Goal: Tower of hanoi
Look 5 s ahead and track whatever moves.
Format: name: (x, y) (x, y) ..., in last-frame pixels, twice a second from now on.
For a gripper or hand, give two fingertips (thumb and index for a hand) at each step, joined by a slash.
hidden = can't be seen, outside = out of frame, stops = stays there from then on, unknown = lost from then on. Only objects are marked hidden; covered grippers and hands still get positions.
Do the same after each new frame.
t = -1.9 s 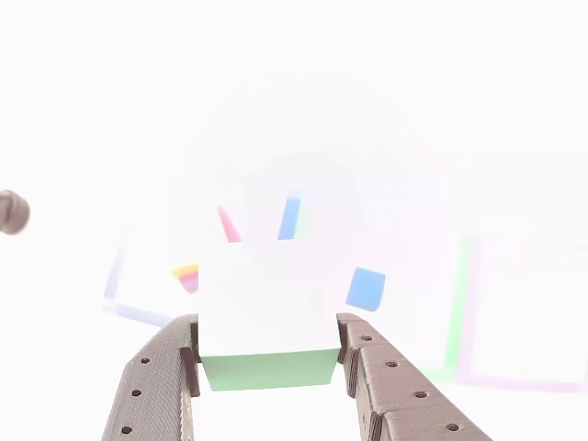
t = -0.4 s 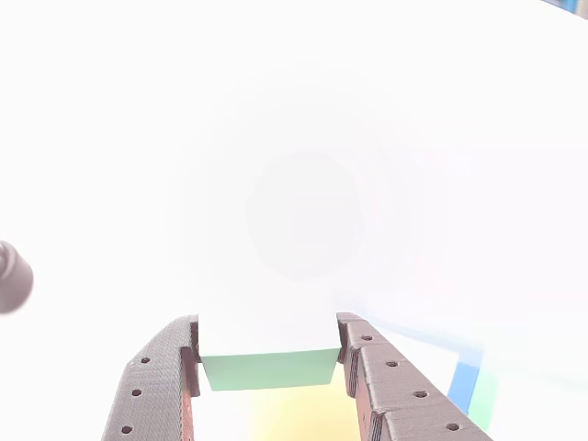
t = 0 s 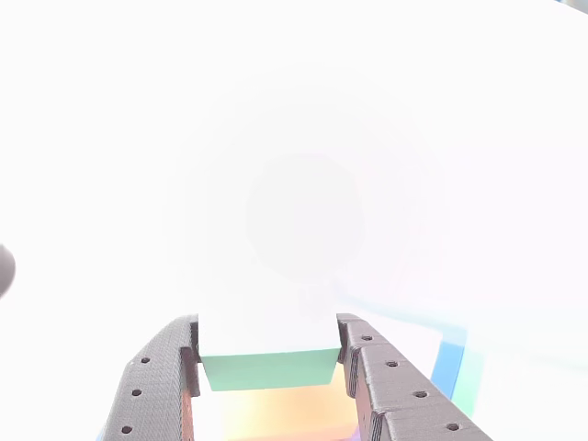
green block: (268, 313) (265, 316) (264, 329) (233, 334) (181, 245) (112, 188) hidden hidden hidden hidden hidden
blue cube: hidden hidden hidden (429, 410) (362, 301) (281, 216) (232, 268) (191, 370) (208, 372) (226, 375) (229, 359)
orange block: (288, 375) (269, 364) (264, 369) (237, 357) (186, 258) (121, 200) hidden hidden hidden hidden hidden
purple block: (296, 401) (280, 388) (277, 391) (250, 369) (196, 265) (132, 207) (66, 264) (2, 360) (1, 355) (1, 351) (0, 338)
robot gripper: (196, 318)/(339, 317) (192, 318)/(336, 317) (144, 323)/(335, 317) (185, 322)/(335, 316) (267, 320)/(335, 317) (245, 319)/(335, 317) (164, 321)/(335, 317) (81, 327)/(335, 317) stops

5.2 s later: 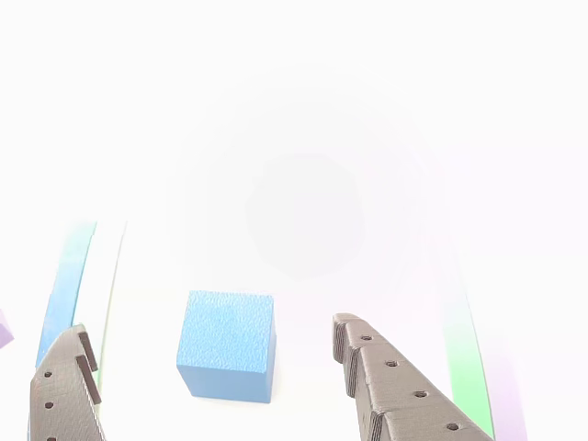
green block: hidden hidden hidden hidden hidden (168, 309) (224, 273) (275, 300) (295, 366) (303, 398) (290, 394)
blue cube: (227, 346) (234, 348) (232, 354) (284, 352) (288, 352) (288, 352) (288, 352) (288, 352) (288, 352) (287, 353) (284, 356)
orange block: hidden hidden hidden hidden hidden (175, 322) (226, 285) (273, 311) (290, 384) (294, 422) (281, 420)
purple block: (0, 329) (0, 331) (0, 336) (1, 334) (42, 333) (143, 327) (234, 288) (284, 315) hidden hidden hidden
robot gripper: (81, 326)/(335, 317) (110, 323)/(335, 317) (175, 319)/(335, 317) (232, 318)/(336, 317) (236, 318)/(338, 317) (236, 318)/(338, 317) (236, 318)/(338, 317) (236, 318)/(338, 317) (236, 318)/(338, 317) (223, 318)/(338, 317) (189, 319)/(336, 317)

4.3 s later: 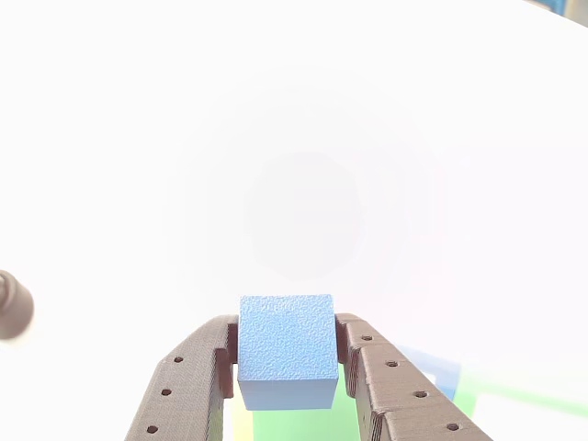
green block: (308, 400) (295, 395) (283, 391) (270, 372) (258, 294) (245, 215) (255, 230) (270, 268) (285, 307) (117, 190) (15, 230)
blue cube: (288, 352) (285, 355) (283, 358) (278, 346) (263, 275) (248, 204) (245, 219) (245, 257) (244, 295) (71, 184) hidden
orange block: (300, 423) (286, 421) (273, 419) (261, 401) (252, 318) (243, 234) (262, 251) (287, 292) (312, 333) (165, 202) (58, 230)
purple block: hidden hidden hidden (278, 415) (266, 329) (253, 243) (280, 258) (318, 298) (355, 338) (204, 197) (96, 211)
robot gripper: (236, 318)/(338, 317) (203, 319)/(337, 317) (169, 320)/(335, 317) (155, 321)/(334, 317) (218, 321)/(334, 317) (281, 321)/(334, 317) (295, 321)/(334, 317) stops

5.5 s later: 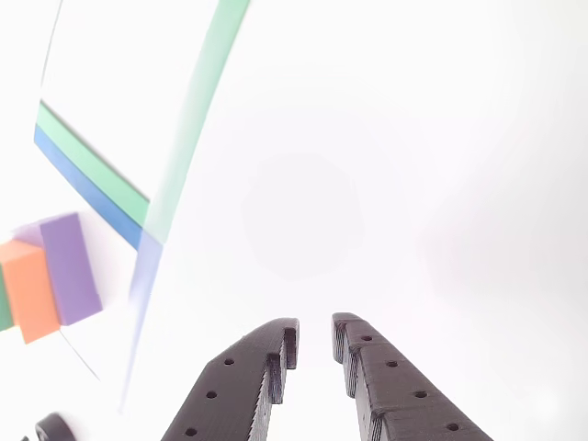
orange block: (25, 290) (17, 301) (10, 312) (6, 318) stops
purple block: (58, 270) (48, 279) (39, 287) (33, 292) stops

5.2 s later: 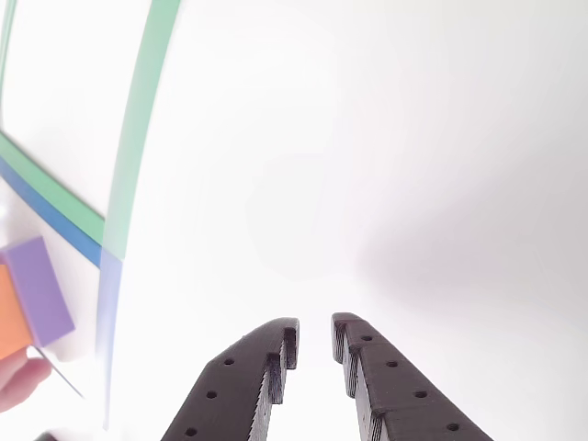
purple block: (33, 292) (33, 292) (33, 292) (33, 292) (33, 292) (33, 292) (7, 197) (5, 2) hidden hidden hidden
human hand: (0, 259)/(21, 354) (0, 255)/(5, 355) outside (0, 255)/(5, 356) (1, 247)/(16, 355) (2, 236)/(30, 353) outside outside outside outside outside

